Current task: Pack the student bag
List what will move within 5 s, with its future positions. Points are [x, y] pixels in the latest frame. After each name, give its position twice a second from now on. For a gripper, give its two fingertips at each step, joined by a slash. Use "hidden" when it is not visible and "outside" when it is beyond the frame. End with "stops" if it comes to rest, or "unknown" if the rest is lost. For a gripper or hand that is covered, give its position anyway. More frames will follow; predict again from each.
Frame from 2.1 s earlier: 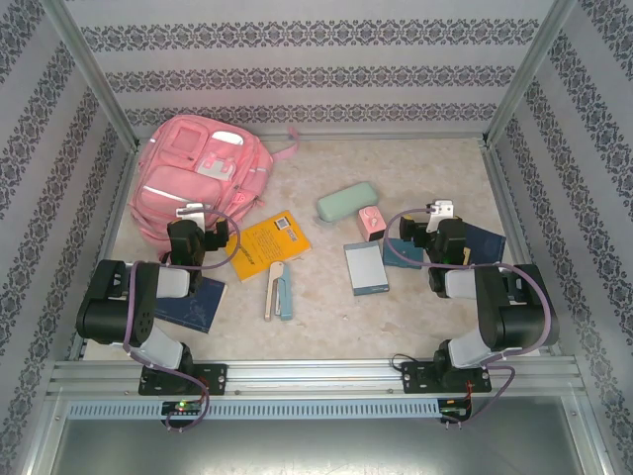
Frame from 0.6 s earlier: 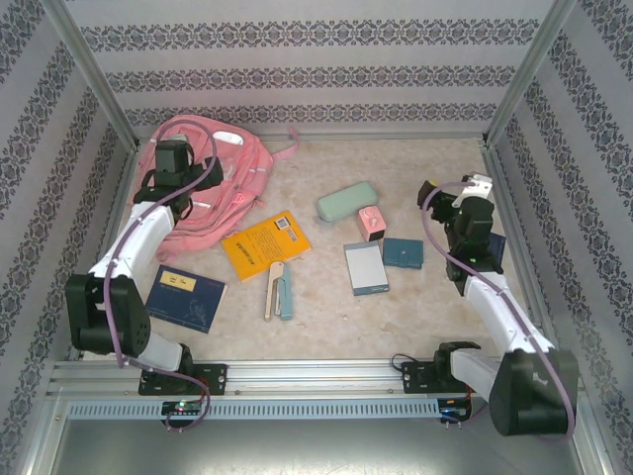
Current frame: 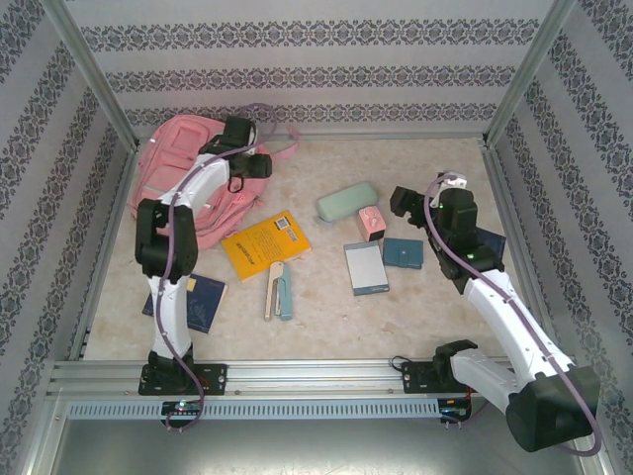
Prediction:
pink backpack: [199, 181] [200, 182] [208, 187] [230, 200] [230, 201] [228, 200] [227, 198] [228, 193] stops
robot's left gripper: [246, 168]/[264, 169] [255, 176]/[263, 177] [273, 188]/[274, 189] [284, 215]/[286, 215] [248, 222]/[268, 225] [227, 259]/[246, 256] [226, 265]/[241, 263] [222, 259]/[237, 258] [238, 244]/[251, 244] [251, 251]/[260, 252] [251, 253]/[261, 254]
robot's right gripper: [401, 190]/[434, 201] [382, 204]/[416, 209] [363, 205]/[398, 210] [348, 205]/[381, 208] [319, 191]/[346, 196] [295, 196]/[315, 201] [297, 207]/[306, 210] [303, 206]/[303, 206] stops

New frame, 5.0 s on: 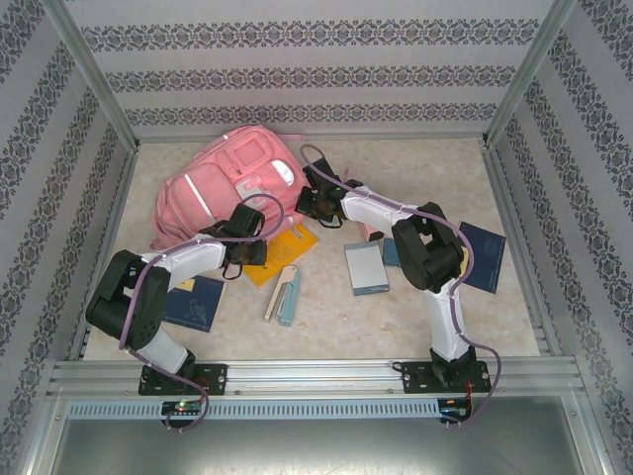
pink backpack: [230, 192] [230, 192] [230, 192] [229, 192] [229, 192] [229, 192] [236, 189] [244, 187] [263, 184] [276, 186] [284, 189]
yellow book: [273, 248] [273, 248] [273, 248] [273, 248] [273, 248] [273, 248] [273, 248] [273, 248] [277, 249] [287, 251] [295, 255]
blue and cream stapler: [284, 296] [284, 296] [284, 296] [284, 296] [284, 296] [284, 296] [284, 296] [284, 296] [286, 298] [291, 302] [298, 306]
green pencil case: [347, 202] [347, 202] [347, 202] [347, 202] [347, 202] [347, 202] [348, 202] [349, 202] [362, 195] [379, 183] [382, 181]
robot's left gripper: [251, 253]/[261, 254] [252, 248]/[262, 249] [253, 254]/[264, 254] [256, 253]/[267, 254] [254, 252]/[262, 252] [256, 252]/[258, 252] [247, 253]/[248, 253] [226, 252]/[227, 252] [240, 246]/[240, 246] [279, 247]/[280, 247] [285, 251]/[286, 251]
robot's right gripper: [304, 209]/[304, 209] [304, 209]/[304, 209] [304, 209]/[304, 209] [303, 209]/[303, 209] [303, 209]/[303, 209] [303, 210]/[303, 210] [304, 210]/[304, 210] [316, 198]/[316, 198] [334, 174]/[348, 181] [315, 209]/[331, 217] [298, 224]/[312, 234]

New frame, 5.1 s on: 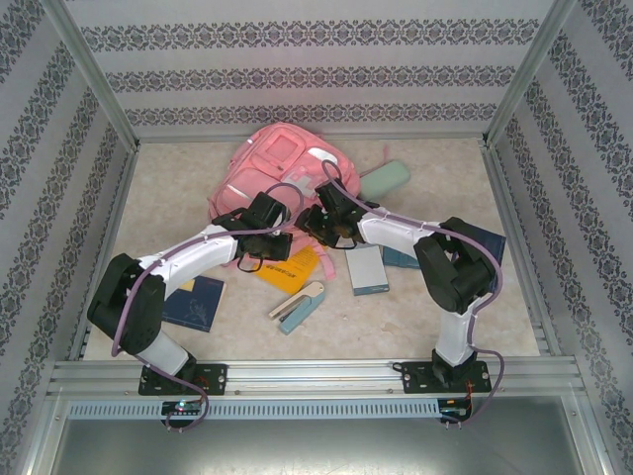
pink backpack: [285, 189] [290, 187] [301, 182] [304, 183] [306, 186] [308, 189] [308, 187] [305, 180] [307, 183] [312, 190] [313, 190]
yellow book: [296, 255] [302, 257] [314, 259] stops
green pencil case: [383, 181] [387, 177] [397, 172] [399, 170] [401, 171] [403, 172] [404, 171] [405, 170] stops
small pink box: hidden hidden [371, 224] [371, 224] hidden hidden hidden [371, 224] [379, 223] [390, 222] [392, 222]
robot's left gripper: [285, 251]/[286, 252] [268, 249]/[268, 249] [240, 233]/[240, 233] [281, 242]/[281, 243] [290, 248]/[290, 248] [289, 248]/[289, 248] [274, 248]/[274, 248] [242, 221]/[242, 221] [265, 226]/[266, 226] [289, 245]/[289, 245] [289, 245]/[290, 245]
robot's right gripper: [300, 226]/[310, 234] [316, 220]/[316, 220] [339, 193]/[339, 193] [358, 176]/[372, 184] [330, 224]/[345, 234] [319, 241]/[323, 244] [334, 237]/[334, 237] [353, 222]/[353, 222] [323, 218]/[335, 225] [309, 228]/[318, 238] [309, 236]/[321, 251]

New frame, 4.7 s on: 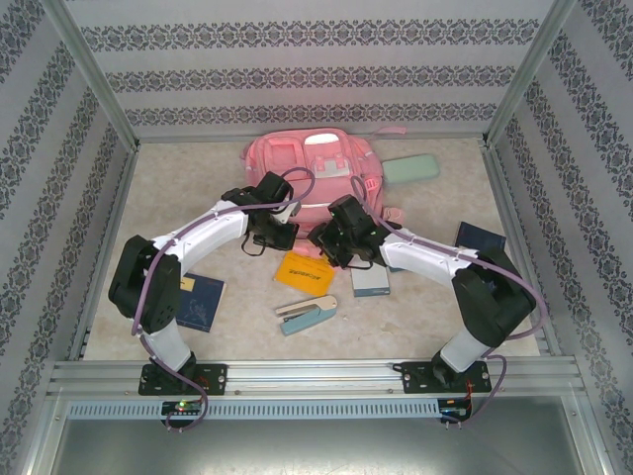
pink backpack: [313, 190] [313, 190] [314, 188] [318, 189] [320, 189] [320, 189] [320, 189] [310, 193] [287, 203] [264, 214] [259, 217]
robot's left gripper: [289, 245]/[290, 245] [290, 246]/[290, 246] [285, 246]/[286, 246] [256, 216]/[257, 216] [246, 200]/[253, 201] [247, 193]/[266, 193] [240, 182]/[264, 177] [259, 177]/[259, 177] [209, 211]/[210, 211] [195, 236]/[195, 235] [196, 234]/[197, 234]
robot's right gripper: [311, 241]/[321, 252] [309, 230]/[321, 246] [318, 236]/[318, 236] [323, 236]/[323, 236] [319, 235]/[320, 237] [315, 225]/[328, 236] [325, 236]/[339, 248] [330, 241]/[337, 245] [329, 227]/[329, 227] [315, 207]/[321, 211] [307, 242]/[325, 249]

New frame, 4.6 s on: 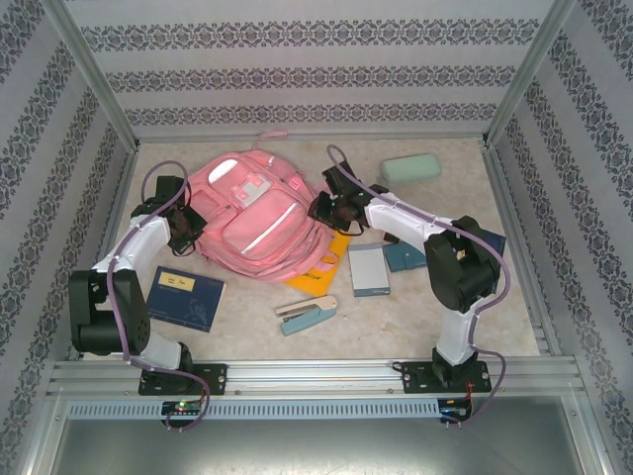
pink backpack: [259, 216] [258, 217] [258, 218] [257, 216] [253, 198] [248, 197] [240, 196] stops
robot's left gripper: [195, 235]/[195, 234] [197, 235]/[197, 235] [197, 236]/[197, 235] [194, 234]/[195, 234] [190, 219]/[197, 214] [206, 230]/[223, 218] [267, 262]/[285, 259] [292, 265]/[308, 265] [295, 260]/[312, 261] [288, 260]/[305, 260] [295, 261]/[310, 258]
robot's right gripper: [313, 214]/[322, 219] [307, 242]/[325, 250] [314, 252]/[334, 260] [316, 240]/[317, 240] [307, 204]/[317, 208] [319, 215]/[334, 220] [331, 253]/[344, 258] [333, 255]/[347, 261] [335, 253]/[349, 260] [332, 258]/[347, 264] [332, 258]/[347, 264]

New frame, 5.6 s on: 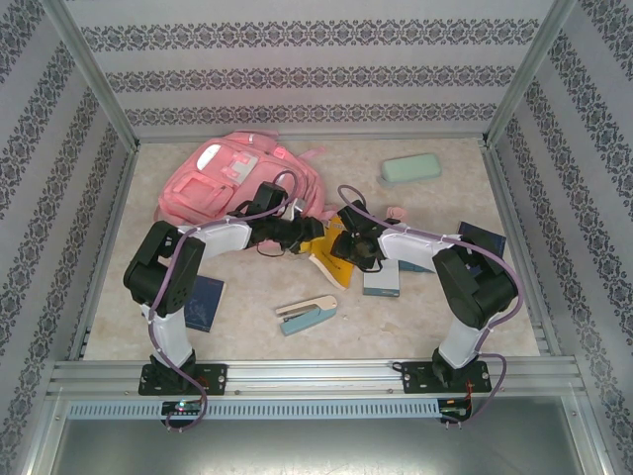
yellow book: [333, 251] [330, 252] [333, 239] [330, 222] [331, 236] [342, 252] [329, 220] [323, 195] [328, 197] [335, 203] [342, 209]
robot's left gripper: [318, 244]/[327, 237] [313, 251]/[319, 248] [317, 235]/[320, 233] [316, 217]/[319, 215] [313, 239]/[316, 236] [326, 252]/[329, 250] [315, 222]/[318, 220] [305, 199]/[307, 196] [308, 195]/[309, 192] [305, 203]/[308, 201] [275, 201]/[288, 200]
robot's right gripper: [337, 253]/[352, 259] [337, 254]/[351, 261] [348, 226]/[367, 237] [345, 203]/[367, 220] [341, 214]/[363, 231] [341, 215]/[363, 232] [342, 213]/[364, 229] [330, 199]/[346, 220] [326, 187]/[333, 208] [336, 193]/[336, 197] [353, 205]/[355, 208]

